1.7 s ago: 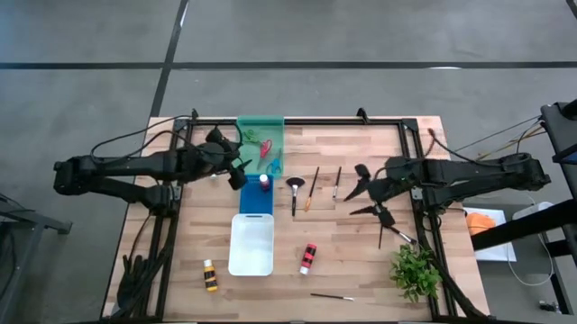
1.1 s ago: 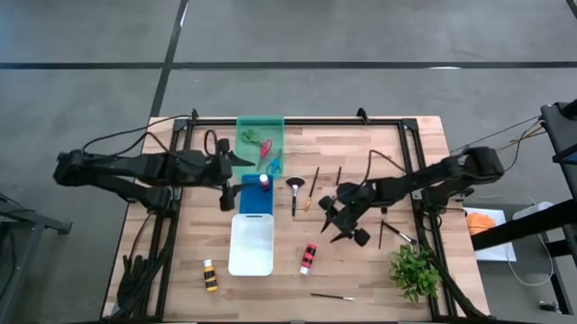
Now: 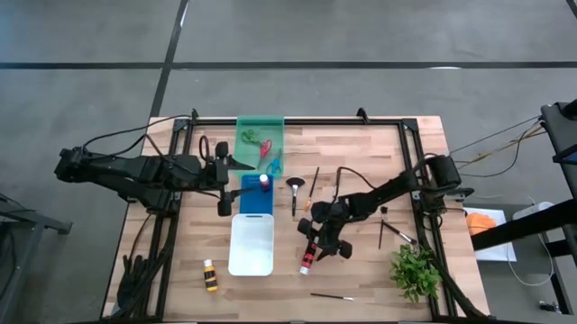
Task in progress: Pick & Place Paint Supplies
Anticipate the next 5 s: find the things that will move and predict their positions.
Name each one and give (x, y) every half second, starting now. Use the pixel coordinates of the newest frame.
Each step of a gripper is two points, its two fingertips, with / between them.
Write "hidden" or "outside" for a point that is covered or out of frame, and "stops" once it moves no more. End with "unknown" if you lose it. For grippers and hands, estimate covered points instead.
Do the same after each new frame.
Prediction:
red paint bottle: (307, 258) (309, 260) (313, 259) (317, 238) (318, 198) (318, 197) (317, 196) (316, 195) (316, 195) (316, 194) (285, 185)
robot's left gripper: (255, 169)/(256, 188) (255, 169)/(256, 188) (255, 170)/(256, 189) (270, 173)/(272, 192) (292, 186)/(294, 203) (303, 194)/(303, 211) (304, 195)/(304, 213) (305, 192)/(306, 210) (306, 196)/(307, 206) (305, 196)/(306, 204) (277, 184)/(278, 193)
robot's right gripper: (315, 261)/(305, 255) (315, 260)/(305, 254) (316, 258)/(311, 254) (320, 235)/(314, 229) (322, 199)/(319, 191) (322, 199)/(318, 191) (320, 198)/(317, 190) (319, 197)/(316, 189) (320, 197)/(316, 189) (319, 198)/(315, 186) (326, 199)/(320, 178)

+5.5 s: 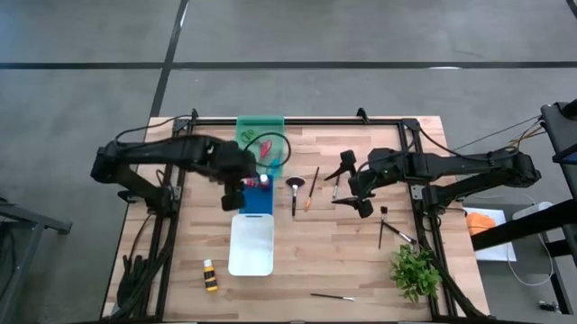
robot's left gripper: (243, 177)/(243, 185) (244, 174)/(244, 181) (249, 177)/(249, 184) (250, 177)/(250, 184) (250, 180)/(250, 186) (251, 177)/(251, 184) (252, 175)/(252, 184) (248, 159)/(248, 170) (219, 152)/(226, 160) (200, 156)/(209, 160) (203, 160)/(213, 163)
robot's right gripper: (332, 202)/(325, 181) (334, 206)/(327, 185) (335, 208)/(327, 188) (335, 208)/(327, 188) (335, 208)/(327, 188) (334, 208)/(327, 188) (335, 208)/(327, 188) stops

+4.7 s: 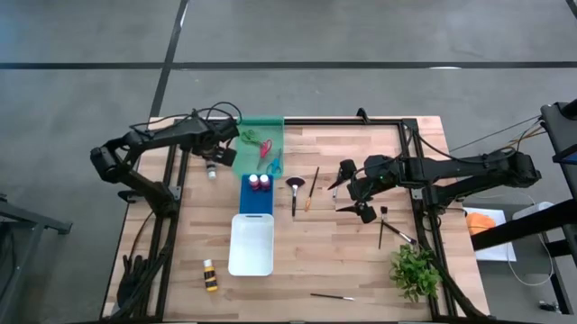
grey paint bottle: (211, 167) (210, 167) (209, 168) (211, 162) (215, 148) (226, 144) (231, 138) (247, 150) (278, 193) (289, 199) (298, 204)
pink scissors: (264, 152) (264, 152) (259, 148) (253, 152) (252, 152) (258, 157) stops
robot's left gripper: (204, 153)/(213, 157) (206, 163)/(215, 166) (206, 166)/(215, 168) (208, 159)/(216, 160) (212, 144)/(220, 144) (225, 142)/(232, 142) (215, 125)/(223, 127) (248, 153)/(252, 160) (281, 191)/(282, 201) (295, 201)/(295, 211) (295, 202)/(295, 213)
robot's right gripper: (336, 210)/(328, 191) (337, 211)/(329, 192) (337, 211)/(329, 192) (337, 211)/(329, 192) (336, 211)/(328, 192) (337, 212)/(329, 192) (338, 209)/(331, 189) (331, 202)/(325, 181) (323, 210)/(315, 188) (310, 213)/(300, 192) (303, 217)/(292, 197)

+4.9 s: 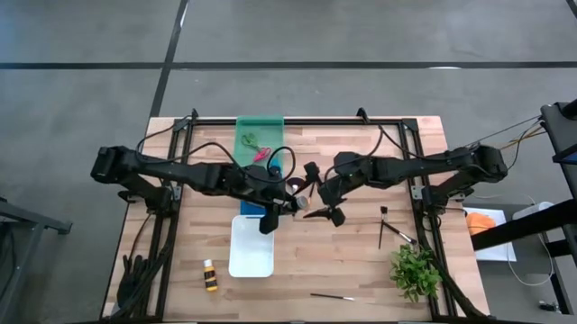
grey paint bottle: (298, 204) (298, 204) (298, 205) (299, 207) (301, 211) (309, 210) (316, 207) (322, 205) stops
robot's left gripper: (295, 202)/(295, 212) (295, 203)/(294, 213) (295, 203)/(295, 213) (295, 204)/(295, 214) (288, 200)/(285, 219) (286, 208)/(280, 233) (299, 196)/(305, 220) (307, 190)/(315, 208) (312, 202)/(316, 215) stops
robot's right gripper: (303, 217)/(292, 197) (303, 217)/(293, 197) (303, 215)/(295, 201) (302, 214)/(296, 205) (304, 215)/(298, 207) (323, 215)/(318, 206) (338, 209)/(334, 199) stops

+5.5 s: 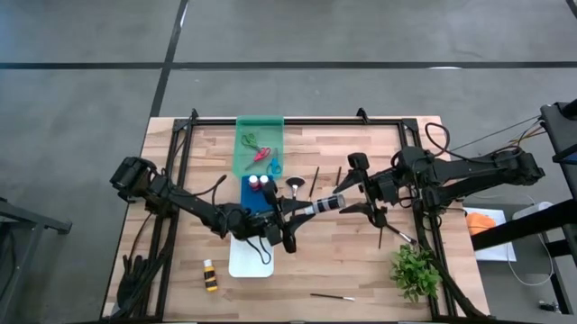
grey paint bottle: (325, 205) (292, 201) (262, 203) hidden hidden hidden hidden hidden hidden hidden hidden
robot's left gripper: (313, 206)/(315, 214) (286, 198)/(286, 207) (250, 194)/(250, 203) (248, 190)/(249, 198) (258, 189)/(258, 196) (258, 190)/(258, 197) (260, 192)/(260, 198) (261, 192)/(261, 199) (262, 195)/(262, 201) (264, 193)/(263, 203) (261, 186)/(260, 198)
robot's right gripper: (341, 212)/(335, 193) (351, 215)/(342, 192) (353, 218)/(342, 196) (352, 220)/(341, 200) stops

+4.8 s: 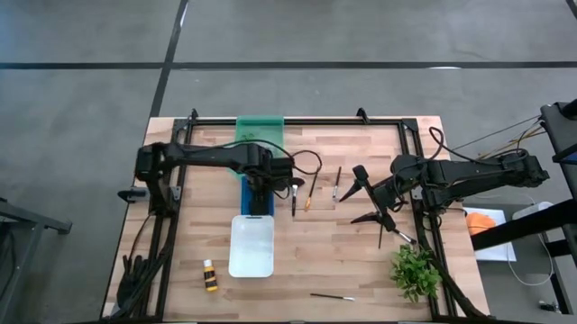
yellow paint bottle: (210, 275) (210, 275) (210, 275) (210, 275) (209, 276) (208, 277) (206, 278) (207, 278) (208, 278) (206, 283) (195, 278)
robot's left gripper: (262, 190)/(262, 201) (250, 197)/(249, 209) (203, 230)/(210, 240) (191, 256)/(201, 263) (198, 261)/(208, 267) (200, 262)/(211, 268) (198, 263)/(208, 269) (198, 261)/(207, 268) (194, 268)/(204, 273) (198, 275)/(208, 278) (191, 265)/(202, 268)

